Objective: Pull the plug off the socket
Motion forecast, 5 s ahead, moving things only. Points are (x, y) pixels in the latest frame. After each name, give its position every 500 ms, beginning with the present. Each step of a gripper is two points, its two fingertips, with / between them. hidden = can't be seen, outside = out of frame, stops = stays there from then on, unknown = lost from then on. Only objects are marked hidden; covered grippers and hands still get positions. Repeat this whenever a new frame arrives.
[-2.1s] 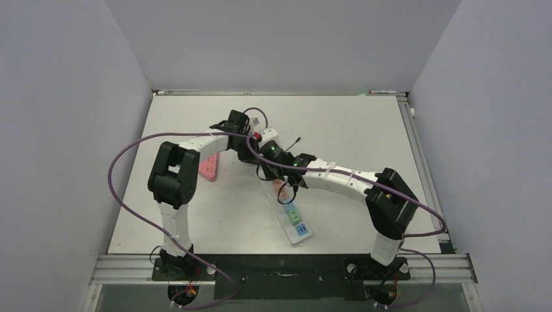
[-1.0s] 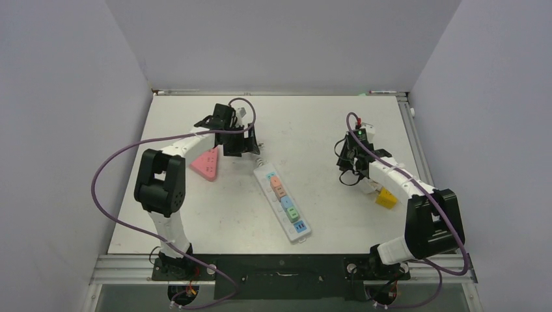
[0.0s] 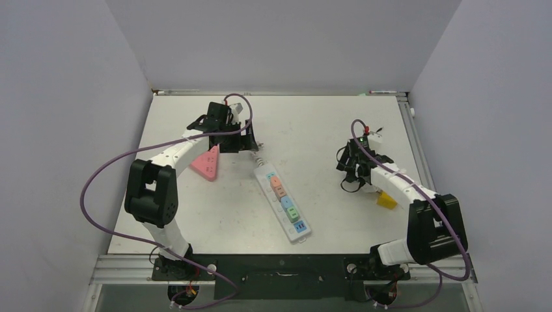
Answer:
robot's left gripper: (241, 151)/(258, 149) (240, 153)/(258, 152) (240, 150)/(258, 147) (240, 140)/(258, 136) (236, 144)/(253, 139) (241, 151)/(258, 146) (246, 158)/(263, 154) (252, 162)/(263, 161) (258, 161)/(262, 160) stops
robot's right gripper: (343, 167)/(359, 174) (344, 153)/(367, 160) (320, 151)/(343, 152) (277, 168)/(299, 159) (261, 179)/(278, 168) (267, 184)/(277, 178) stops

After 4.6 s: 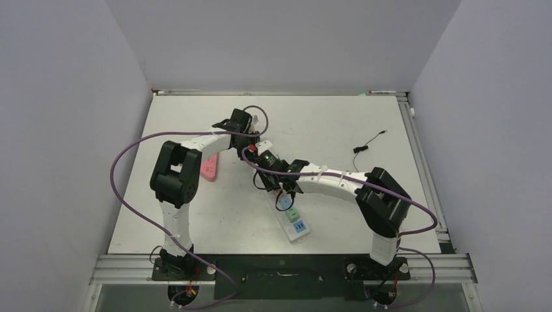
robot's right gripper: (267, 183)/(273, 180) (270, 180)/(276, 178) (269, 181)/(275, 179) (269, 184)/(275, 181) (268, 185)/(273, 181) (271, 182)/(276, 180) (272, 181)/(277, 179) (271, 183)/(276, 180) (267, 183)/(272, 180) (269, 180)/(274, 176) (321, 147)/(327, 148)

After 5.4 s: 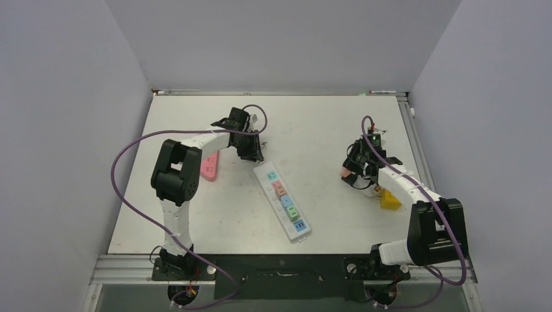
robot's right gripper: (344, 164)/(349, 167) (339, 167)/(345, 170) (340, 168)/(347, 171) (338, 165)/(351, 171) (333, 160)/(353, 168) (287, 168)/(308, 162) (269, 190)/(287, 179) (273, 188)/(280, 183) stops

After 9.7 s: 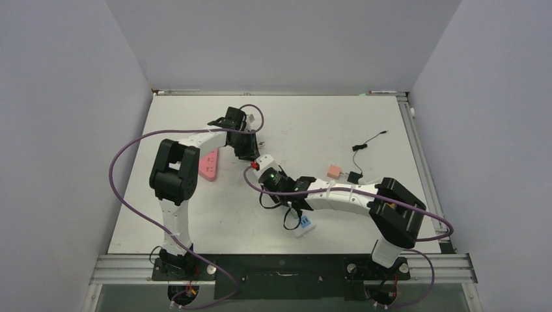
robot's right gripper: (275, 190)/(279, 186) (279, 186)/(284, 184) (281, 182)/(286, 179) (303, 168)/(309, 167) (339, 173)/(344, 175) (341, 176)/(346, 179) (339, 175)/(349, 180) (334, 173)/(349, 178) (303, 173)/(317, 171) (278, 193)/(291, 184) (277, 198)/(288, 189)

